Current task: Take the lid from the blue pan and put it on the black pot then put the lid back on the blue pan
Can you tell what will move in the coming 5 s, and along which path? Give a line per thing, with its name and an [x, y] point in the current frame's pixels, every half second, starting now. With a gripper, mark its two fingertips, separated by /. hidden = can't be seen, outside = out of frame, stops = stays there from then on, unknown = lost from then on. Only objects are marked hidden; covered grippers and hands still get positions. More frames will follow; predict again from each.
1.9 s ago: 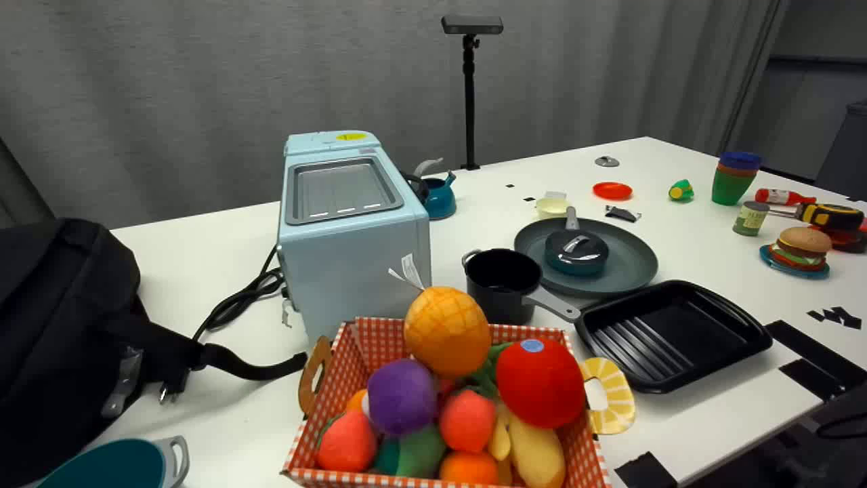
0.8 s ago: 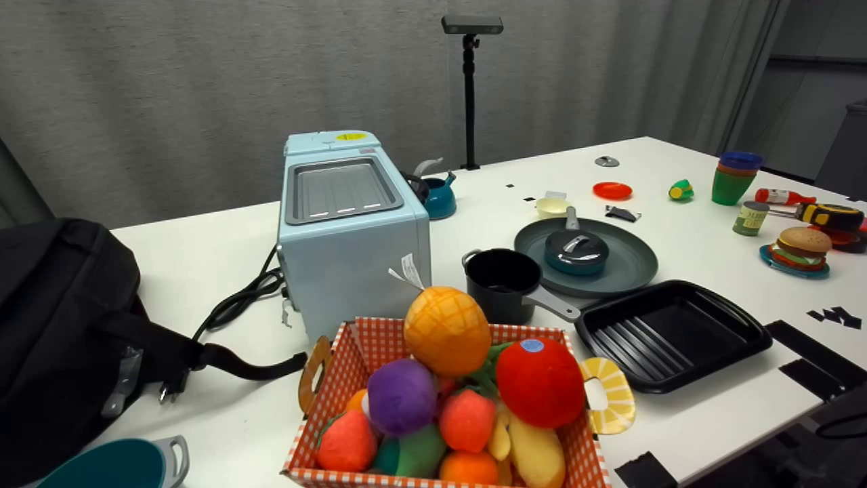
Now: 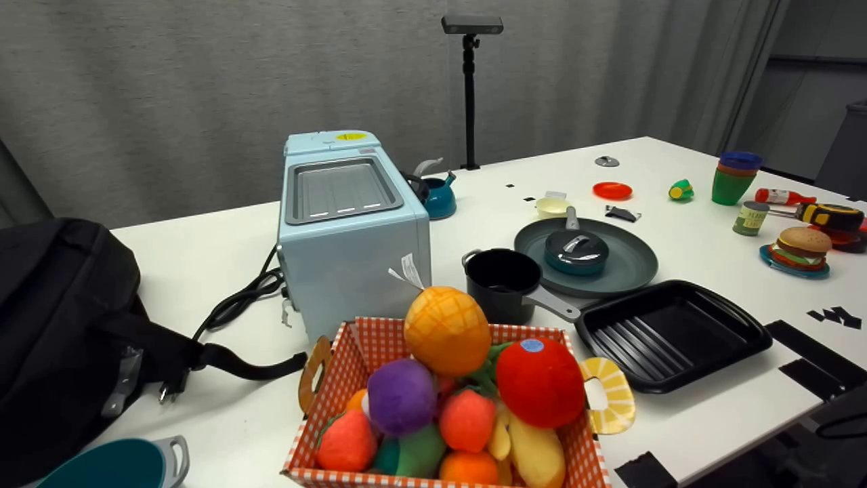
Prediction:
gripper: outside outside [842, 83]/[800, 94] [841, 84]/[799, 95] [841, 87]/[799, 99] [829, 104]/[783, 116] [784, 129]/[730, 140] [738, 152]/[679, 160] [700, 165]/[639, 167] [662, 175]/[604, 170] [638, 184]/[584, 176]

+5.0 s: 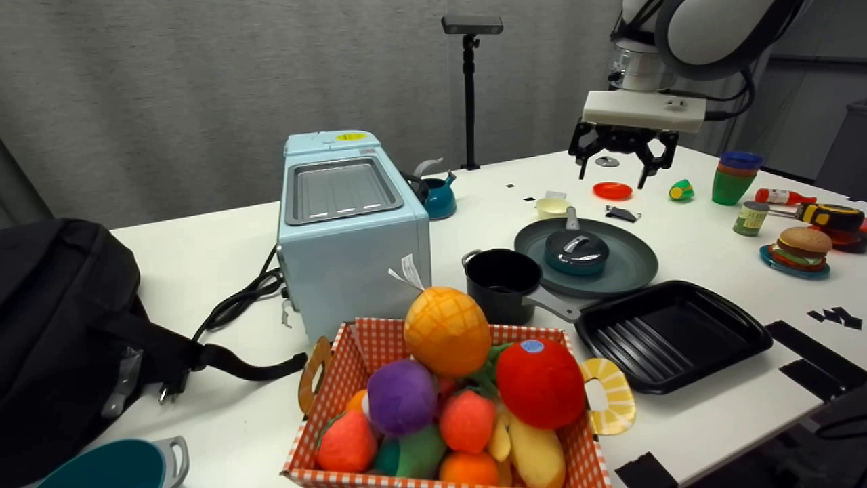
glass lid with silver handle: [576, 247] [576, 247] [576, 247] [576, 247] [576, 247] [576, 247] [576, 247] [574, 245] [572, 243] [569, 241] [549, 232]
gripper: [638, 184]/[584, 176] [635, 191]/[581, 182] [635, 194]/[582, 186] [630, 202]/[579, 194] [620, 220]/[569, 212] [609, 238]/[558, 231] [603, 244]/[554, 236] [594, 243]/[559, 238] [579, 236]/[571, 234] [575, 231]/[568, 230] [556, 211]/[548, 211]

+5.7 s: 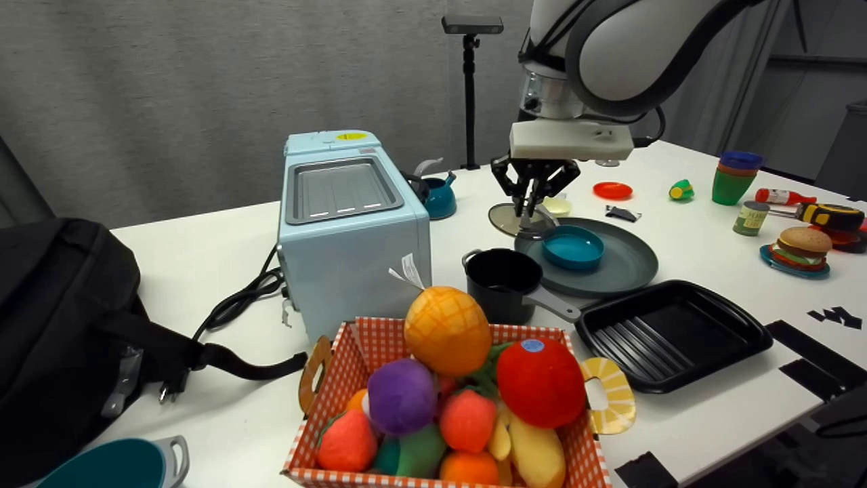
glass lid with silver handle: [523, 221] [518, 242] [513, 264] [510, 276] stops
gripper: [527, 213]/[519, 213] [517, 233]/[509, 233] [511, 257]/[503, 259] [515, 265]/[507, 266] [522, 259]/[506, 262] [540, 250]/[494, 258] [548, 237]/[495, 246] [550, 227]/[497, 235] [546, 224]/[493, 232] [544, 234]/[491, 244] [546, 246]/[492, 257]

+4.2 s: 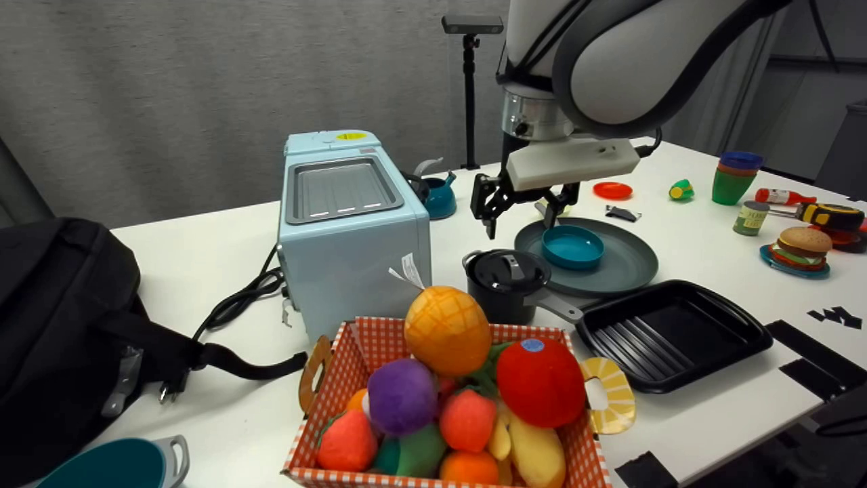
glass lid with silver handle: [511, 271] [511, 271] [512, 271] [515, 271] [516, 268] [529, 246] [549, 220] [566, 215] [569, 231] [570, 241] [570, 241]
gripper: [546, 226]/[493, 235] [544, 240]/[490, 251] [547, 251]/[495, 263] [534, 262]/[504, 269] [524, 261]/[515, 263] [536, 240]/[527, 242] [556, 212]/[548, 213] [578, 207]/[570, 209] [581, 229]/[573, 230] [575, 227]/[562, 229] [587, 215]/[549, 222]

